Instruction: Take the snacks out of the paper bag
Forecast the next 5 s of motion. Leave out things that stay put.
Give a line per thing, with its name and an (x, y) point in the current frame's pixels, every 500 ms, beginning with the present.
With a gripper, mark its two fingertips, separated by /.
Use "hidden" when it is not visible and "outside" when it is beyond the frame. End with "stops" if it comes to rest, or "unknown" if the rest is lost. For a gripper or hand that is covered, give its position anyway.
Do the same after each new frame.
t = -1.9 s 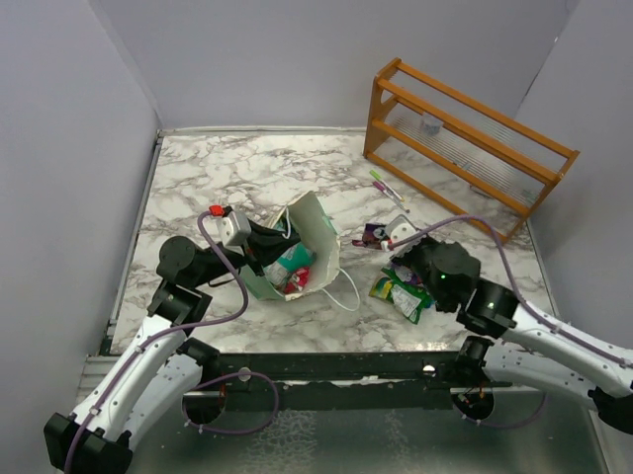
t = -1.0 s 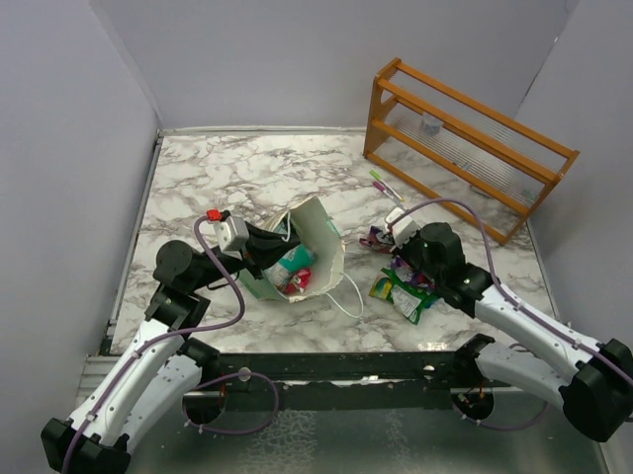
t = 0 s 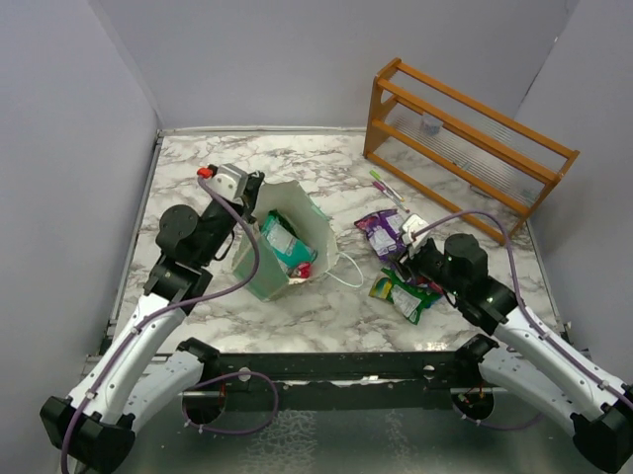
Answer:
green paper bag: (285, 240) (295, 233) (305, 245) (313, 265) (316, 269) (316, 269) (314, 269) (312, 265) (306, 260) (289, 251) (277, 252)
teal snack packet: (287, 243) (293, 228) (300, 244) (307, 259) (309, 261) (309, 262) hidden (291, 260) (287, 248) (277, 230) (287, 212)
green snack packet: (281, 233) hidden hidden hidden hidden hidden hidden hidden hidden (267, 263) (273, 261)
small red snack packet: (302, 269) (308, 257) (308, 267) (310, 281) (311, 283) (312, 284) (311, 285) (308, 283) (303, 277) (296, 277) (294, 277)
robot's left gripper: (263, 171)/(263, 171) (276, 159)/(276, 159) (309, 218)/(309, 218) (324, 247)/(324, 247) (323, 251)/(323, 251) (322, 253)/(322, 253) (320, 252)/(320, 252) (313, 243)/(313, 243) (285, 219)/(285, 219) (262, 202)/(262, 202) (246, 195)/(246, 195)
robot's right gripper: (386, 253)/(398, 240) (386, 251)/(399, 237) (373, 265)/(381, 245) (352, 286)/(353, 263) (320, 285)/(316, 256) (308, 271)/(298, 243) (301, 260)/(291, 232) (297, 241)/(296, 237) (296, 237)/(295, 236) (277, 218)/(277, 216) (282, 199)/(282, 198)

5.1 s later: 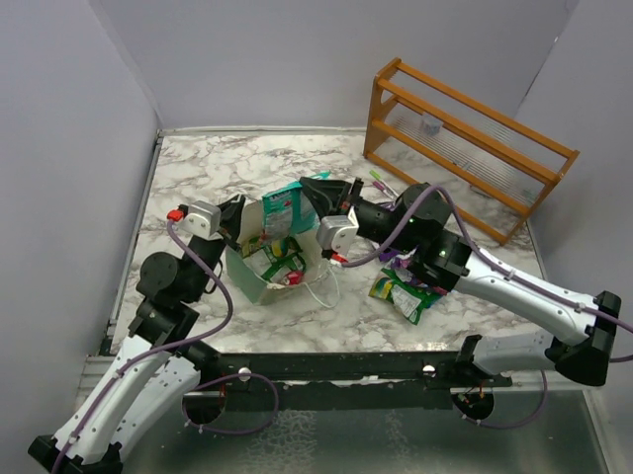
green paper bag: (274, 253) (270, 251) (259, 247) (284, 249) (301, 267) (310, 277) (310, 278) (309, 280) (308, 282) (305, 278) (302, 275)
teal snack packet: (292, 207) (352, 180) (353, 226) (357, 261) (368, 276) (368, 276) (368, 276) hidden hidden (368, 276) (368, 276)
green snack packet: (275, 261) (275, 253) hidden (272, 247) (291, 266) (294, 271) (294, 272) (294, 274) hidden hidden hidden
small red snack packet: (294, 277) hidden hidden (288, 267) (296, 288) (299, 290) (299, 291) (299, 291) hidden (301, 293) (298, 290)
yellow-green snack packet: (261, 251) (261, 245) hidden (265, 240) (290, 252) (292, 259) (292, 260) hidden hidden hidden hidden
robot's left gripper: (243, 194)/(243, 194) (224, 193)/(224, 193) (219, 174)/(219, 174) (282, 211)/(282, 211) (306, 243)/(306, 243) (310, 257)/(310, 257) (309, 257)/(309, 257) (306, 257)/(306, 257) (300, 251)/(300, 251) (297, 250)/(297, 250) (290, 244)/(290, 244)
robot's right gripper: (298, 182)/(298, 181) (375, 151)/(376, 149) (365, 214)/(366, 213) (369, 255)/(370, 255) (386, 261)/(406, 261) (355, 277)/(366, 238) (323, 299)/(316, 269) (309, 280)/(302, 260) (303, 273)/(295, 253) (291, 265)/(284, 246) (284, 256)/(284, 254)

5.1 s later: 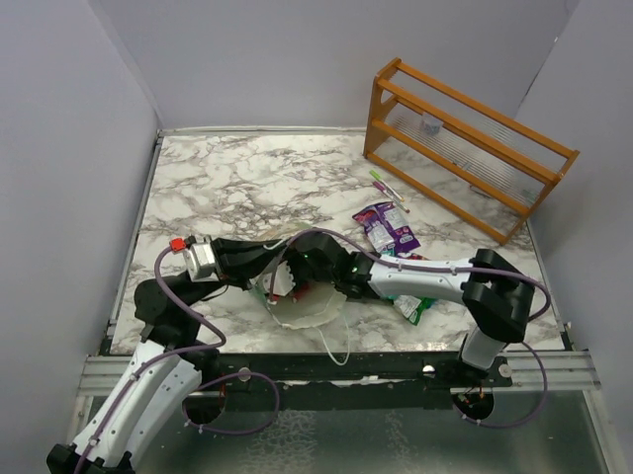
green paper bag: (301, 275) (298, 272) (295, 269) (292, 266) (288, 263) (289, 262) (291, 263) (294, 267) (292, 272) stops
green snack packet: hidden hidden hidden (276, 259) (311, 256) (359, 232) (383, 215) (385, 243) (381, 254) stops
small red snack packet: (298, 289) (295, 287) (292, 284) (289, 281) (284, 276) (282, 274) (282, 274) (284, 276) (285, 279) stops
yellow-green snack packet: hidden hidden hidden (285, 247) (282, 247) (283, 248) (286, 249) (287, 252) (290, 258) (291, 261) (292, 264)
robot's left gripper: (285, 240)/(285, 240) (268, 225)/(268, 225) (272, 225)/(272, 225) (273, 225)/(273, 225) (274, 224)/(274, 224) (275, 223)/(275, 223) (275, 224)/(275, 224) (275, 225)/(275, 225) (294, 259)/(294, 259) (298, 289)/(298, 289) (296, 275)/(296, 275)
robot's right gripper: (285, 254)/(284, 253) (291, 251)/(291, 249) (279, 253)/(279, 251) (287, 249)/(287, 248) (322, 242)/(322, 241) (395, 219)/(396, 217) (397, 228)/(398, 228) (396, 252)/(398, 252) (401, 251)/(416, 254) (357, 274)/(372, 242) (310, 354)/(302, 320)

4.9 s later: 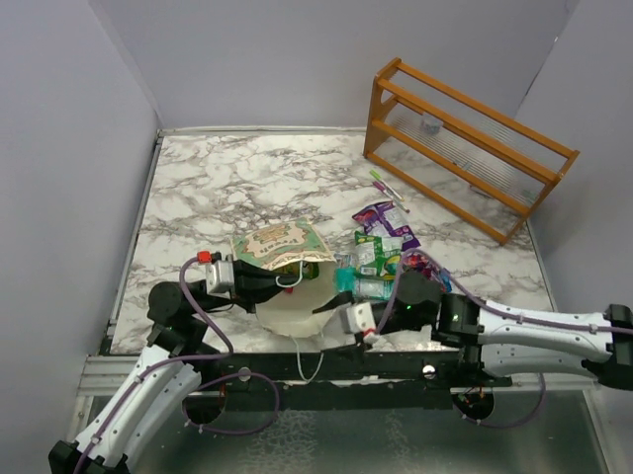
green paper bag: (290, 276) (287, 276) (285, 276) (284, 276) (280, 274) (269, 269) (255, 261) (266, 254) (283, 255) (287, 256) (289, 256)
small red snack packet: (286, 283) (285, 284) (284, 285) (284, 285) hidden hidden hidden hidden hidden (294, 261) (327, 249)
yellow-green snack packet: (292, 264) (292, 264) (292, 266) (292, 266) hidden hidden hidden hidden (285, 246) stops
robot's left gripper: (297, 277)/(297, 277) (291, 273)/(291, 273) (289, 272)/(289, 272) (289, 272)/(289, 272) (289, 272)/(289, 272) (290, 272)/(290, 272) (291, 269)/(291, 269) (286, 254)/(286, 254) stops
robot's right gripper: (320, 347)/(313, 311) (291, 326)/(289, 301) (288, 318)/(283, 301) (283, 300)/(282, 290) (286, 293)/(287, 283) (275, 286)/(276, 268) (255, 279)/(258, 266) (264, 261)/(265, 260) (292, 276)/(293, 274) (303, 266)/(303, 264) (343, 263)/(344, 261)

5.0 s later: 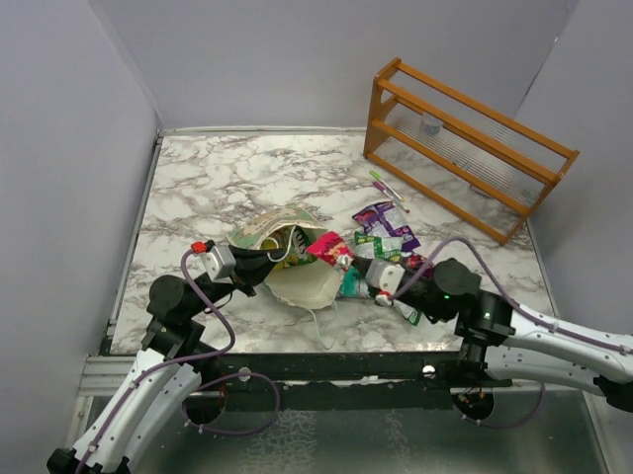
green paper bag: (289, 256) (291, 256) (291, 256) (292, 257) (292, 259) (290, 260) (288, 260) (282, 259) (277, 259) (266, 251) (267, 248)
small red snack packet: (329, 248) (383, 216) (408, 219) (423, 226) (428, 228) stops
robot's left gripper: (285, 250)/(285, 250) (282, 247)/(282, 247) (282, 247)/(282, 247) (285, 250)/(285, 250) (295, 263)/(295, 263) stops
robot's right gripper: (349, 258)/(350, 256) (397, 231)/(398, 230) (398, 240)/(400, 240) (385, 237)/(408, 233) (348, 283)/(356, 250) (304, 300)/(302, 268) (295, 273)/(294, 256) (285, 263)/(286, 242) (280, 268)/(284, 239) (269, 255)/(274, 235) (269, 240)/(270, 236)

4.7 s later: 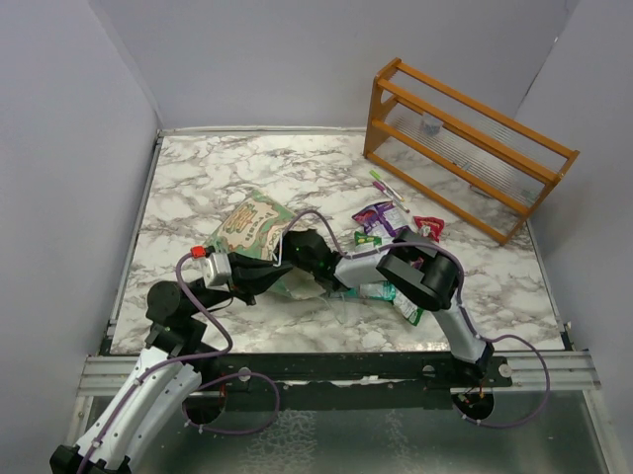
green paper bag: (262, 245) (270, 247) (278, 238) (280, 241) (280, 239) (277, 245) (269, 266) (262, 286) (253, 284) stops
yellow-green snack packet: hidden hidden (293, 271) (314, 282) (335, 278) (354, 254) (367, 245) (380, 237) (380, 239) (382, 242) (384, 243)
robot's left gripper: (293, 265)/(293, 265) (291, 258)/(291, 258) (289, 252)/(289, 252) (282, 247)/(282, 247) (275, 237)/(275, 237) (267, 211)/(267, 211) (264, 184)/(264, 184) (248, 208)/(248, 208) (225, 207)/(229, 207) (191, 191)/(231, 190) (148, 164)/(198, 167)
robot's right gripper: (268, 241)/(270, 234) (281, 251)/(282, 247) (300, 267)/(301, 264) (327, 273)/(327, 269) (339, 296)/(339, 292) (393, 219)/(396, 217) (394, 241)/(397, 241) (390, 245)/(394, 245) (386, 249)/(394, 248) (379, 239)/(410, 235) (411, 177)/(455, 176)

